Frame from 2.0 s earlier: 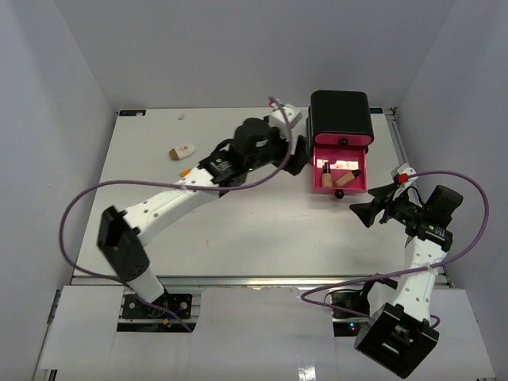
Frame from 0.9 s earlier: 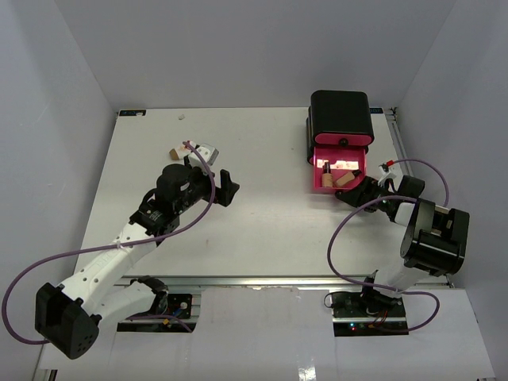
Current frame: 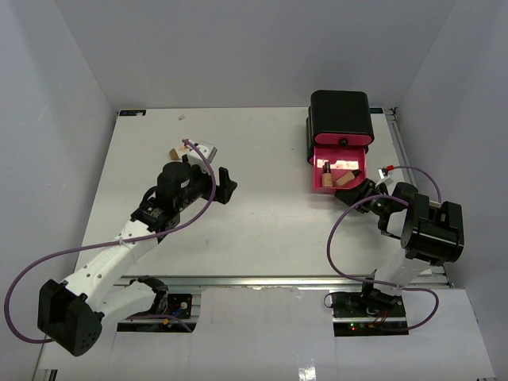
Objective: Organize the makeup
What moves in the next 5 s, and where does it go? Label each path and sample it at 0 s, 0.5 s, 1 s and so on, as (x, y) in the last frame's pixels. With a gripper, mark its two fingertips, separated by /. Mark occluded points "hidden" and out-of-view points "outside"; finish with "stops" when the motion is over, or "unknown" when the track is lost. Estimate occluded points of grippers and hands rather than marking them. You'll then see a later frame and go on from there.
pink drawer with black knob: (340, 169) (339, 168) (341, 162) (344, 150) (341, 141) (340, 133) stops
pink drawer with black knob: hidden hidden hidden (337, 144) (337, 144) (336, 143) (336, 143) (336, 143) (336, 143) (336, 143) (340, 161)
beige foundation bottle with long black cap: (327, 175) (327, 175) (328, 169) (330, 156) (329, 147) hidden hidden hidden hidden hidden hidden
beige foundation bottle with short black cap: (348, 178) (348, 177) (351, 169) (353, 157) (350, 147) hidden hidden hidden hidden hidden hidden
robot's right gripper: (336, 193)/(341, 196) (336, 192)/(339, 195) (339, 187)/(342, 189) (343, 172)/(347, 174) (339, 156)/(344, 158) (336, 144)/(343, 148) (335, 152)/(345, 155) (335, 161)/(345, 166) (337, 157)/(344, 163) (337, 156)/(340, 160) (341, 178)/(344, 181)

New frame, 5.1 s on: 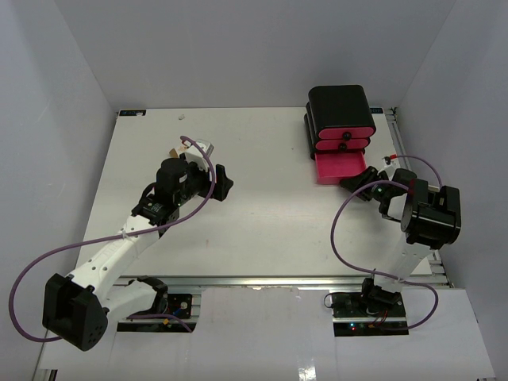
orange tube with white cap: hidden hidden hidden (190, 183) (189, 183) (211, 184) (274, 185) (312, 192) (326, 194) (330, 195) (333, 190)
robot's left gripper: (209, 172)/(232, 181) (208, 174)/(231, 182) (198, 190)/(220, 186) (182, 195)/(201, 185) (182, 189)/(194, 184) (209, 189)/(216, 187) (277, 192)/(282, 194) (312, 195)/(316, 198) (324, 198)/(328, 202) (326, 200)/(331, 204) (318, 199)/(331, 213)
robot's right gripper: (340, 181)/(344, 185) (340, 181)/(351, 186) (334, 178)/(353, 164) (328, 199)/(345, 181) (329, 199)/(345, 180) (327, 199)/(343, 182) (326, 192)/(340, 185) (327, 188)/(339, 187) (329, 189)/(337, 189) (333, 188)/(335, 188) (335, 187)/(336, 187)

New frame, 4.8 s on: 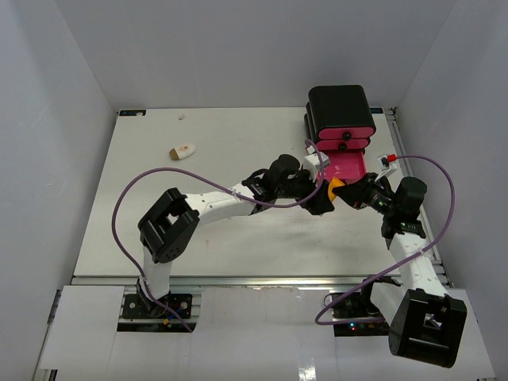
orange tube with white cap: (331, 194) (338, 184) (343, 172) (340, 164) (333, 164) stops
robot's left gripper: (322, 197)/(334, 208) (296, 187)/(312, 206) (226, 184)/(250, 199) (220, 182)/(244, 196) (211, 177)/(236, 187) (179, 157)/(200, 152) (175, 140)/(196, 149) (179, 139)/(197, 150) (176, 144)/(194, 154) (176, 150)/(195, 157) (176, 153)/(191, 156)
robot's right gripper: (334, 188)/(335, 188) (341, 183)/(342, 183) (350, 160)/(351, 160) (348, 158)/(350, 160) (347, 154)/(357, 160) (334, 186)/(341, 173) (333, 193)/(339, 179) (335, 192)/(342, 180) (336, 192)/(343, 180) (339, 191)/(347, 179) (343, 191)/(350, 180)

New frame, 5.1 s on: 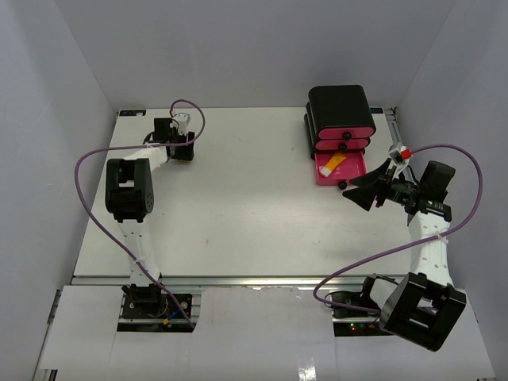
white oval bottle with brown cap: (183, 152) hidden hidden (318, 198) (328, 192) (332, 191) (334, 192) (340, 183) (345, 167) (349, 169) (351, 169)
robot's left gripper: (176, 153)/(192, 155) (208, 164)/(223, 168) (280, 192)/(290, 203) (315, 193)/(325, 206) (325, 190)/(336, 204) (327, 188)/(338, 203) (327, 189)/(338, 205) (320, 170)/(337, 190) (249, 168)/(271, 189) (225, 180)/(248, 199) (226, 185)/(248, 204)
robot's right gripper: (343, 191)/(350, 180) (342, 191)/(350, 182) (336, 187)/(346, 183) (330, 184)/(341, 187) (331, 185)/(337, 187) (331, 187)/(336, 190) (332, 189)/(335, 190) (342, 177)/(344, 179) (348, 156)/(351, 159) (352, 153)/(361, 158) (357, 152)/(367, 150)

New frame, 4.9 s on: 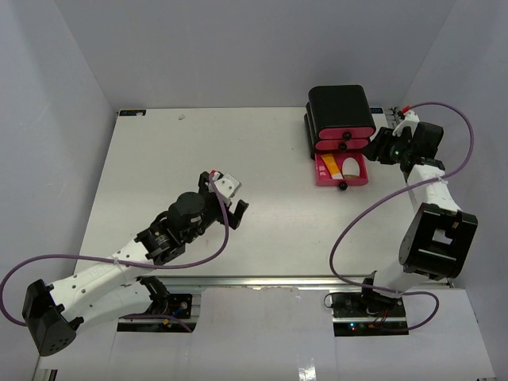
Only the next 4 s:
pink drawer with black knob: (340, 167) (340, 167) (340, 167) (340, 165) (338, 153) (336, 144) stops
robot's left gripper: (225, 184)/(248, 203) (228, 186)/(250, 206) (229, 187)/(250, 207) (230, 187)/(251, 208) (229, 187)/(250, 208) (228, 186)/(249, 207) (228, 186)/(249, 206) (229, 188)/(250, 208) (225, 196)/(244, 209)
robot's right gripper: (360, 150)/(371, 151) (335, 201)/(335, 200) (336, 201)/(336, 201) (341, 192)/(341, 191) (341, 182)/(342, 173) (341, 171)/(343, 157) (334, 186)/(340, 164) (332, 191)/(352, 173) (337, 205)/(360, 193)

